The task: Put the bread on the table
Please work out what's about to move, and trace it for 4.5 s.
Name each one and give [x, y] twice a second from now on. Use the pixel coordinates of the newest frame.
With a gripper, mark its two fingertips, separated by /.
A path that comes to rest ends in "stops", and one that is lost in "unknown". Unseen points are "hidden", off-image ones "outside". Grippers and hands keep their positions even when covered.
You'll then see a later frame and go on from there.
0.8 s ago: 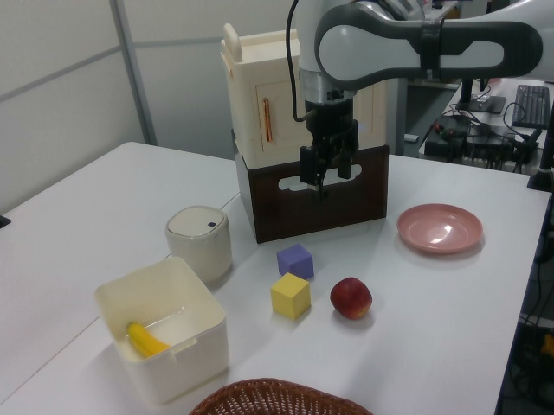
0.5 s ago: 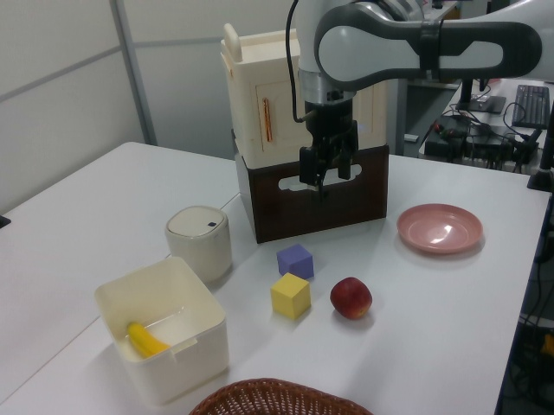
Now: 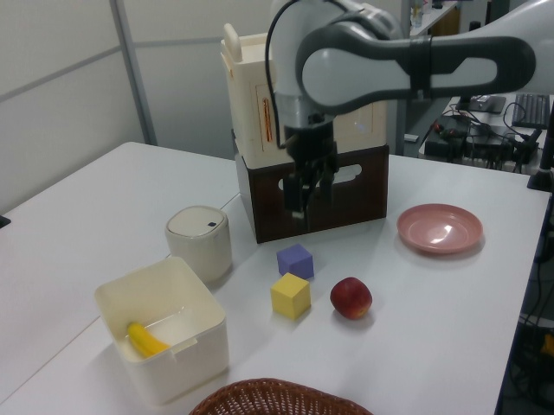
orange-topped bread roll: hidden hidden hidden hidden hidden hidden [268, 316] [307, 264] [335, 264] [338, 278]
gripper: [328, 199]/[306, 225] [297, 256]/[280, 290] [272, 347]/[249, 392] outside outside outside [253, 365]/[245, 377] [313, 246]/[306, 256] [345, 195]/[325, 217] [349, 173]/[323, 194]

